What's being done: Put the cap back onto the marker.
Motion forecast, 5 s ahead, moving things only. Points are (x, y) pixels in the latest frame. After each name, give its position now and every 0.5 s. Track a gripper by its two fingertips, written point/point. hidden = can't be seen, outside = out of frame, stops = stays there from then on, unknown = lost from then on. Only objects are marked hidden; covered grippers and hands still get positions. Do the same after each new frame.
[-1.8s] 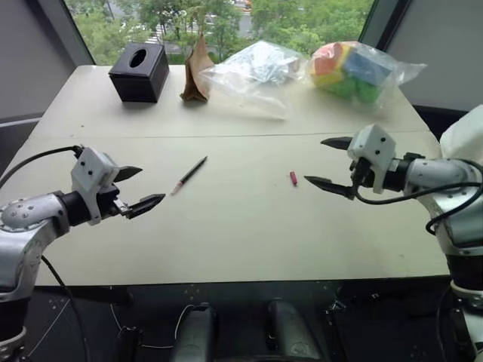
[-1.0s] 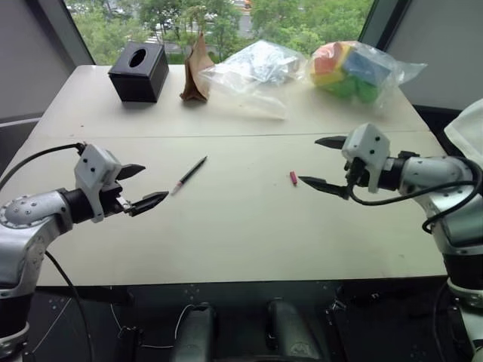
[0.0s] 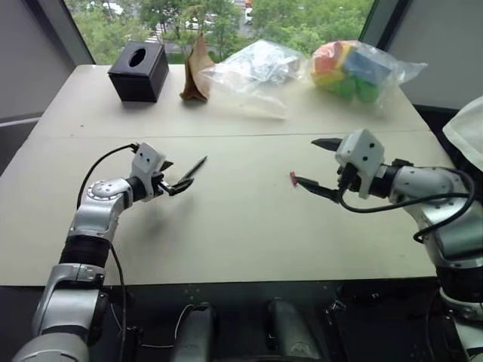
black marker pen: (189, 175) (189, 175) (189, 174) (189, 176) (191, 173) (191, 172) (190, 171) (189, 170) (191, 172) (202, 179) (213, 182)
red marker cap: (294, 179) (294, 179) (294, 179) (294, 179) (294, 179) (294, 179) (294, 179) (294, 179) (293, 179) (283, 180) (265, 180)
left gripper: (174, 163)/(194, 179) (180, 160)/(200, 174) (186, 165)/(197, 173) (193, 171)/(196, 175) (195, 169)/(198, 174) (195, 168)/(198, 173) (194, 167)/(197, 172) (193, 166)/(197, 172) (195, 167)/(198, 173) (205, 175)/(208, 180) (218, 178)/(220, 185)
right gripper: (311, 142)/(294, 177) (314, 139)/(295, 174) (314, 138)/(293, 173) (309, 140)/(288, 173) (309, 157)/(285, 175) (306, 167)/(280, 180) (305, 169)/(276, 182) (301, 172)/(283, 180) (296, 174)/(289, 178) (282, 174)/(278, 180) (263, 175)/(260, 182)

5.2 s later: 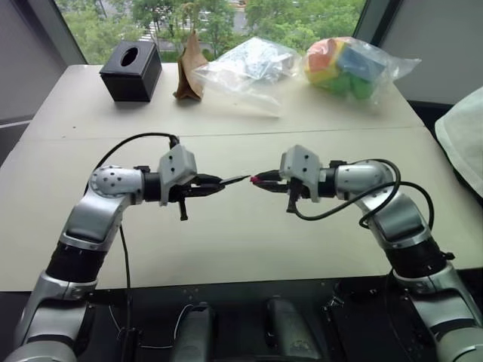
black marker pen: (218, 183) (219, 185) (219, 186) (221, 188) (221, 188) (222, 188) (224, 189) (229, 192) (232, 195) stops
red marker cap: (258, 180) (260, 179) (264, 177) (262, 178) (262, 179) (264, 179) (263, 182) (262, 189) (263, 193) (263, 192) (258, 196)
left gripper: (223, 179)/(225, 186) (223, 181)/(226, 188) (223, 182)/(226, 189) (226, 184)/(227, 191) (226, 184)/(228, 191) (226, 184)/(228, 191) (229, 185)/(230, 192) (232, 189)/(234, 196) (236, 192)/(237, 199) stops
right gripper: (255, 176)/(253, 183) (257, 174)/(255, 182) (261, 173)/(259, 180) (259, 173)/(257, 181) (258, 173)/(257, 182) (260, 174)/(259, 182) (260, 178)/(258, 186) (258, 185)/(257, 193) (260, 189)/(260, 198) (259, 189)/(259, 198) (254, 192)/(254, 201)

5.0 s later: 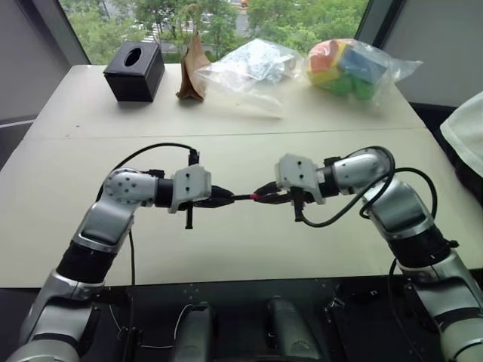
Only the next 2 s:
black marker pen: (229, 198) (222, 196) (181, 188) (144, 195) (134, 205)
red marker cap: (258, 196) (250, 191) (202, 176) (155, 174) (140, 183)
left gripper: (234, 194)/(235, 201) (226, 192)/(227, 199) (183, 185)/(186, 190) (145, 190)/(151, 192) (133, 199)/(140, 201)
right gripper: (254, 192)/(254, 201) (251, 187)/(251, 205) (255, 164)/(253, 201) (249, 156)/(243, 192) (248, 154)/(241, 191)

